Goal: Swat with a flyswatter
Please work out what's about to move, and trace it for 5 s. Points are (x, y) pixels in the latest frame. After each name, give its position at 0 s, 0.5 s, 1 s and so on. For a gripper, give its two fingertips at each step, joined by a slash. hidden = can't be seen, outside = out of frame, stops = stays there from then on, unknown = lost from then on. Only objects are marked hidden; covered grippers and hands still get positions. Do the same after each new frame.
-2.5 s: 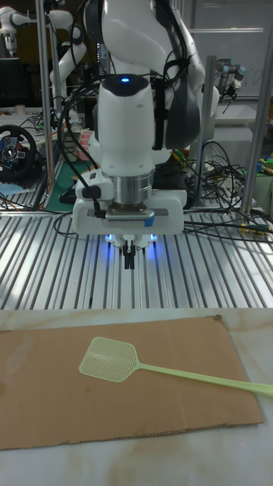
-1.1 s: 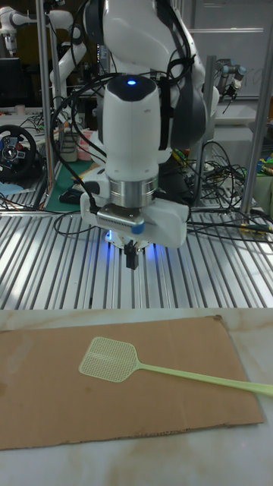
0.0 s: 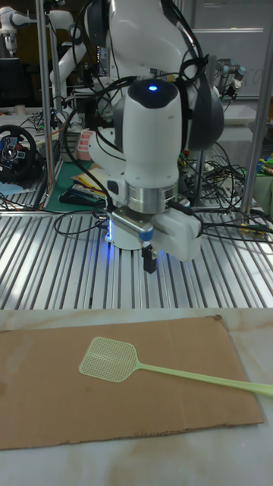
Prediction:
robot gripper: (147, 270)/(151, 272) (164, 272)/(167, 275) (171, 273)/(174, 276) (175, 275)/(178, 277) (178, 275)/(180, 278) (180, 276)/(182, 278) (182, 277)/(184, 279) (191, 282)/(193, 284) (199, 287)/(201, 289) (210, 295)/(213, 298) (226, 309)/(228, 312)

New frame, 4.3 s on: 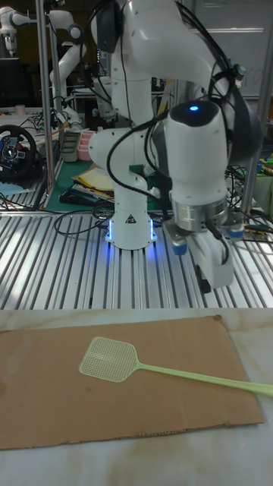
robot gripper: (204, 290)/(206, 293) (220, 304)/(222, 306) (235, 317)/(237, 320) (247, 328)/(249, 331) (252, 338)/(254, 342) (257, 348)/(259, 351) (257, 354)/(259, 357) (257, 359)/(258, 363) (256, 364)/(257, 367) (256, 366)/(257, 371) (255, 363)/(258, 373)

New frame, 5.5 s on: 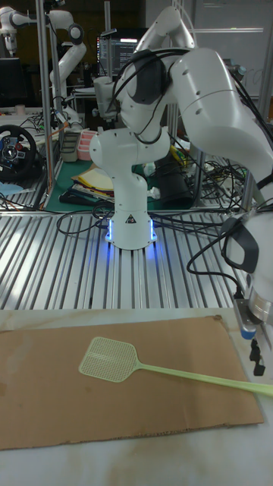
robot gripper: (254, 360)/(259, 375) (253, 356)/(260, 380) (251, 353)/(261, 384) (251, 350)/(262, 388) (252, 352)/(263, 390) (254, 354)/(264, 392) (255, 357)/(265, 395) (256, 363)/(266, 401) (256, 368)/(266, 407) (256, 372)/(266, 411) (256, 373)/(266, 411)

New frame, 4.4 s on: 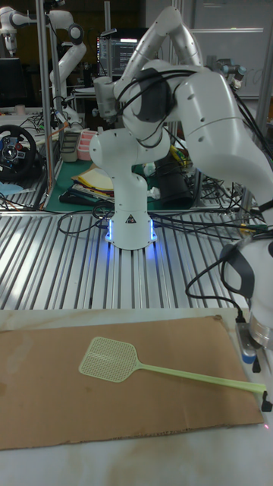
robot gripper: (256, 372)/(266, 411) (256, 373)/(266, 411) (255, 373)/(266, 411) (255, 372)/(266, 410) (255, 372)/(266, 410) (255, 372)/(266, 410) (255, 372)/(266, 410) (255, 375)/(265, 407) (257, 378)/(263, 402) (258, 382)/(262, 397) (257, 382)/(261, 395)

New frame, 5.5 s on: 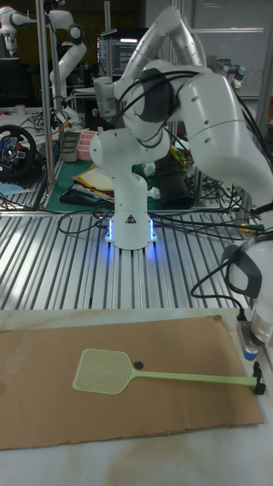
light green flyswatter: (157, 375) (153, 358) (151, 351) (149, 348) (149, 349) (149, 350) (150, 351) (153, 351) (155, 351) (167, 354) (179, 356)
robot gripper: (257, 382)/(259, 394) (255, 366)/(257, 377) (253, 358)/(255, 369) (251, 352)/(254, 363) (250, 351)/(254, 362) (250, 351)/(254, 361) (251, 350)/(255, 361) (253, 350)/(258, 360) (256, 349)/(260, 360) (262, 350)/(265, 361) (269, 352)/(270, 362)

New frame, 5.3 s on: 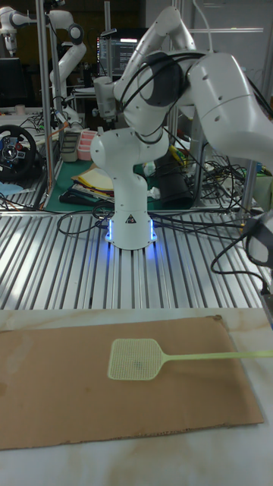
light green flyswatter: (186, 357) (189, 360) (184, 354) (180, 348) (175, 345) (170, 346) (163, 349) (155, 352) (151, 364) (146, 382) (142, 400)
robot gripper: (271, 352)/(271, 363) (271, 357)/(271, 367) (271, 350)/(271, 360) (271, 342)/(271, 353) (271, 338)/(271, 348) (268, 338)/(270, 348) (261, 340)/(264, 350) (254, 341)/(259, 351) (247, 341)/(254, 351) (238, 341)/(247, 351) (229, 342)/(240, 350)

